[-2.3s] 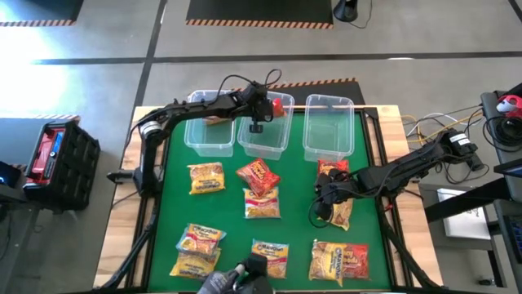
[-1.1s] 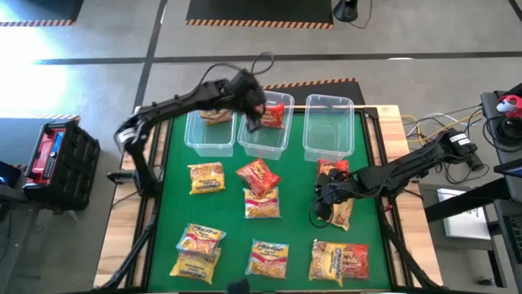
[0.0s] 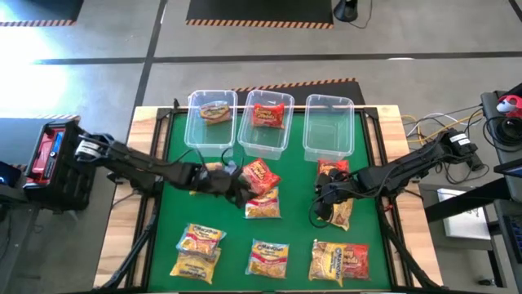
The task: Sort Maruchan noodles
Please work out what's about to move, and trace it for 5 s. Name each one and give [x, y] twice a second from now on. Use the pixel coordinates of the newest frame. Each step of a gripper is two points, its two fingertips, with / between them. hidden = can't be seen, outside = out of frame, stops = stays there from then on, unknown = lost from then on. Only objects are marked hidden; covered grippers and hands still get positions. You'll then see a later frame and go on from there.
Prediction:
yellow Maruchan noodle packet: [337, 211] [337, 211] [337, 211] [336, 211] [336, 211] [336, 211] [335, 211] [309, 213] [314, 214] [309, 215] [304, 206]
robot's left gripper: [252, 190]/[258, 196] [243, 212]/[250, 218] [244, 215]/[251, 220] [245, 210]/[253, 214] [257, 217]/[264, 219] [270, 218]/[277, 222] [272, 216]/[279, 220] [273, 213]/[281, 217] [283, 210]/[290, 213] [291, 217]/[299, 221] [287, 214]/[296, 218]
robot's right gripper: [312, 199]/[315, 194] [312, 199]/[315, 194] [309, 199]/[311, 194] [296, 200]/[299, 196] [293, 203]/[295, 201] [329, 212]/[333, 209] [339, 208]/[343, 204] [315, 217]/[319, 214] [326, 220]/[330, 217] [317, 220]/[321, 216] [308, 207]/[313, 205]

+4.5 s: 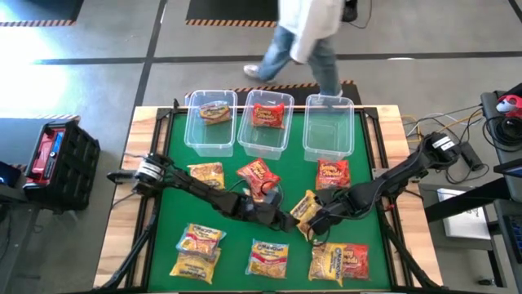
yellow Maruchan noodle packet: [309, 215] [304, 206] [300, 200] [299, 200] [299, 201] [303, 200] [314, 198] [314, 198] [311, 197] stops
robot's left gripper: [291, 217]/[299, 221] [287, 214]/[296, 218] [283, 203]/[292, 206] [282, 203]/[291, 205] [283, 210]/[292, 213] [286, 217]/[295, 219] [286, 218]/[295, 220] [292, 200]/[301, 201] [298, 187]/[308, 192] [301, 193]/[311, 198] [296, 193]/[306, 197]
robot's right gripper: [317, 220]/[321, 216] [308, 207]/[313, 205] [307, 206]/[312, 204] [303, 210]/[307, 208] [311, 206]/[316, 204] [314, 205]/[319, 203] [320, 205]/[325, 202] [319, 205]/[323, 202] stops

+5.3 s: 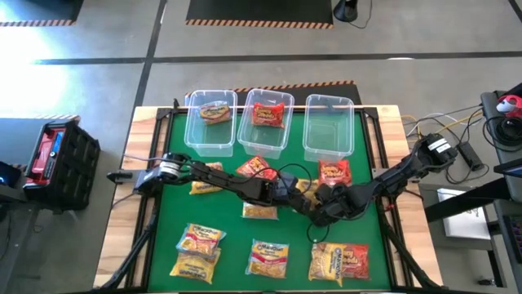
yellow Maruchan noodle packet: [308, 197] [307, 201] [304, 208] [304, 219] [301, 221] [300, 217] stops
robot's left gripper: [298, 195]/[304, 198] [296, 197]/[300, 200] [294, 204]/[297, 208] [295, 213]/[297, 218] [300, 213]/[302, 218] [292, 207]/[294, 211] [285, 220]/[286, 223] [286, 220]/[288, 223] [285, 225]/[287, 228] [286, 220]/[289, 222] [285, 227]/[287, 229]
robot's right gripper: [316, 207]/[320, 203] [320, 212]/[323, 207] [323, 208]/[325, 204] [320, 215]/[321, 207] [314, 219]/[316, 207] [311, 223]/[315, 213] [308, 228]/[312, 219] [310, 230]/[314, 221] [315, 230]/[318, 221] [305, 230]/[308, 221] [306, 234]/[308, 226]

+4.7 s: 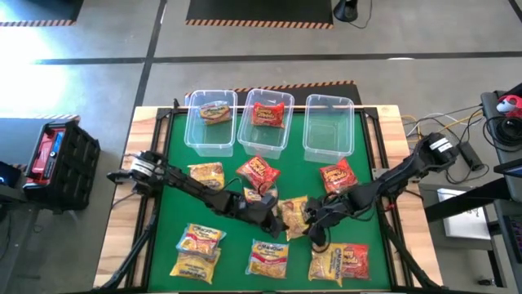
yellow Maruchan noodle packet: [295, 217] [299, 219] [300, 220] [306, 222] [304, 218] [301, 213] [299, 215] [298, 216] [299, 212] [290, 195] [282, 189]
robot's left gripper: [286, 226]/[288, 228] [285, 227]/[287, 229] [289, 225]/[291, 227] [288, 225]/[291, 228] [287, 221]/[291, 227] [287, 212]/[292, 218] [292, 213]/[297, 219] [292, 214]/[295, 217] [295, 209]/[297, 211] [284, 192]/[286, 194] [276, 188]/[278, 190]
robot's right gripper: [303, 233]/[306, 224] [308, 238]/[310, 230] [311, 237]/[314, 229] [311, 233]/[315, 225] [309, 229]/[313, 221] [305, 224]/[309, 217] [299, 228]/[304, 222] [306, 234]/[309, 226] [314, 221]/[317, 214] [311, 208]/[315, 201] [299, 183]/[304, 176]

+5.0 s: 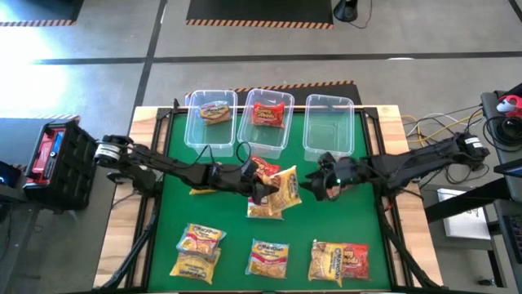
yellow Maruchan noodle packet: [282, 189] [288, 188] [293, 186] [295, 183] [295, 182] [295, 183] [296, 184] [296, 183] [298, 176] [310, 147] [326, 120]
robot's left gripper: [276, 188]/[278, 190] [278, 186]/[280, 188] [287, 183]/[288, 185] [288, 179]/[289, 182] [288, 179]/[289, 181] [288, 179]/[289, 181] [288, 178]/[289, 181] [287, 177]/[290, 181] [280, 160]/[284, 165] [271, 144]/[275, 150] [266, 126]/[271, 130]
robot's right gripper: [299, 183]/[304, 176] [298, 188]/[299, 178] [296, 186]/[295, 176] [295, 184]/[295, 176] [295, 183]/[294, 176] [295, 184]/[295, 178] [295, 183]/[295, 179] [296, 184]/[296, 180] [299, 178]/[299, 174] [316, 146]/[318, 142] [332, 123]/[335, 118]

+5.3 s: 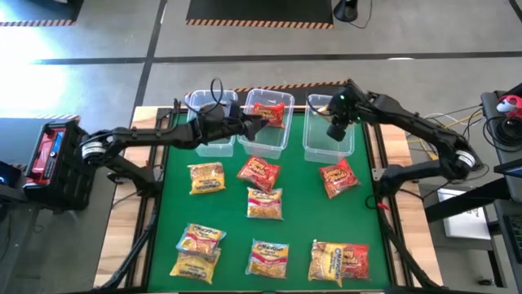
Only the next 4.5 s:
robot's left gripper: [263, 116]/[268, 119] [261, 111]/[266, 114] [261, 111]/[266, 114] [261, 111]/[266, 113] [261, 111]/[266, 113] [261, 111]/[266, 113] [263, 129]/[268, 131] [266, 160]/[271, 163] [265, 175]/[270, 180] [269, 169]/[274, 173]
robot's right gripper: [333, 118]/[335, 114] [326, 119]/[327, 115] [324, 120]/[326, 116] [325, 121]/[328, 115] [324, 118]/[328, 111] [330, 109]/[334, 101] [318, 105]/[322, 99] [309, 143]/[310, 137] [333, 183]/[336, 176] [344, 187]/[349, 181]

